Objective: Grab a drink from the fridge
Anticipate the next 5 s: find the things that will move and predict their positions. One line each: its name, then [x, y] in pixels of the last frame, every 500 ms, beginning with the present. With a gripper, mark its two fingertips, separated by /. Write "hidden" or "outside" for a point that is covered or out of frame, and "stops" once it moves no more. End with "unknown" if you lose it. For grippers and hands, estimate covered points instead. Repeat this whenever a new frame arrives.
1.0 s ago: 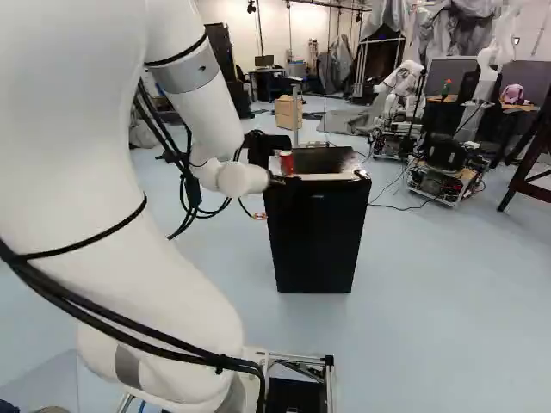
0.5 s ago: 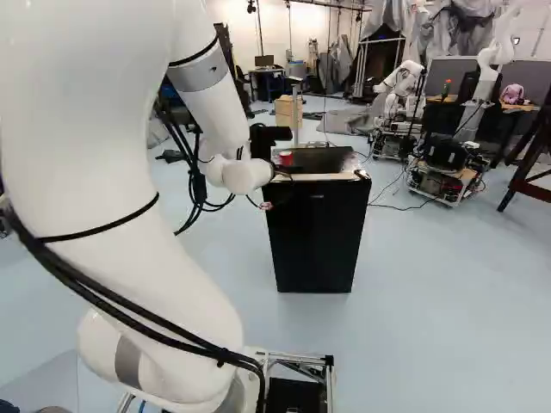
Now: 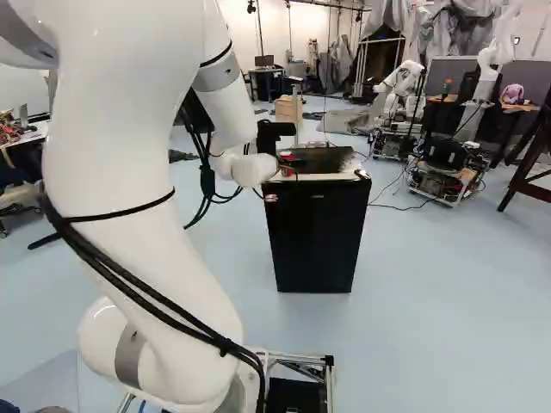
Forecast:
red soda can: [287, 163] [287, 163] [287, 163] [287, 163] [287, 161] [285, 153] [283, 151] [281, 153] [276, 158] [268, 171] [260, 188]
black robot gripper: [272, 160]/[306, 160] [274, 160]/[306, 160] [275, 161]/[307, 161] [280, 161]/[296, 160] [279, 158]/[294, 157] [278, 150]/[293, 149] [276, 148]/[292, 147] [273, 150]/[290, 149] [269, 155]/[286, 154] [260, 168]/[278, 167] [251, 184]/[270, 183]

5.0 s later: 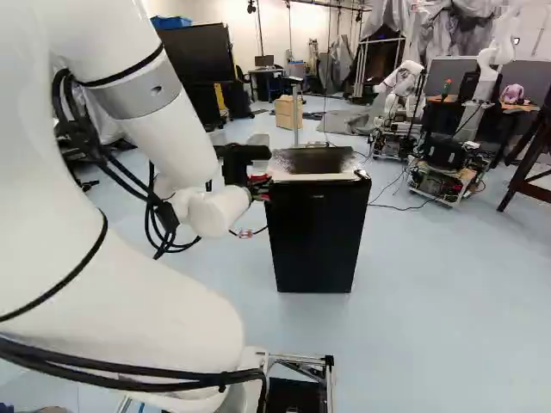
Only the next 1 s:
red soda can: [260, 188] [257, 196] [254, 204]
black robot gripper: [251, 184]/[270, 183] [247, 192]/[267, 191] [244, 200]/[264, 199]

